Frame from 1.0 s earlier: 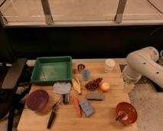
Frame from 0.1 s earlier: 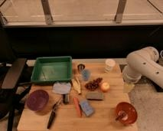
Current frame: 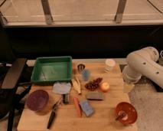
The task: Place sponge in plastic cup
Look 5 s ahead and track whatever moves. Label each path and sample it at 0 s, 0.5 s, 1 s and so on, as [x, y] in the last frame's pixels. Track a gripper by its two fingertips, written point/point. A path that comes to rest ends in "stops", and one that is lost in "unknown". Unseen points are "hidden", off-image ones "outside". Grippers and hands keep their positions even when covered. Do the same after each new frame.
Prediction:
blue sponge: [87, 108] [87, 108] [87, 108] [87, 108] [87, 108] [87, 108] [87, 108] [87, 108] [87, 108] [85, 107] [84, 105]
orange-red sausage: [77, 107] [77, 107] [77, 107] [77, 107] [77, 107] [77, 107] [77, 107] [77, 107] [77, 107] [76, 108] [74, 109]
robot's right gripper: [125, 93]/[121, 78] [125, 93]/[121, 78] [125, 93]/[121, 78] [116, 96]/[113, 81] [99, 101]/[98, 86] [90, 106]/[92, 91] [89, 110]/[92, 95] [89, 115]/[92, 101] [89, 117]/[92, 105] [88, 113]/[89, 111] [89, 108]/[89, 107]

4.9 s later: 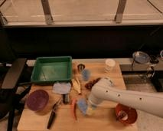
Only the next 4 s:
blue sponge: [84, 107] [83, 97] [78, 82] [75, 72] [80, 69] [83, 68] [84, 70] [85, 71] [86, 72]
robot's right gripper: [89, 109]/[89, 108] [88, 98]/[88, 97] [83, 84]/[83, 83] [80, 75]/[80, 74] [85, 71]/[85, 70] [88, 71]/[89, 70] [90, 73]/[91, 70] [89, 78]/[93, 69] [87, 81]/[92, 71]

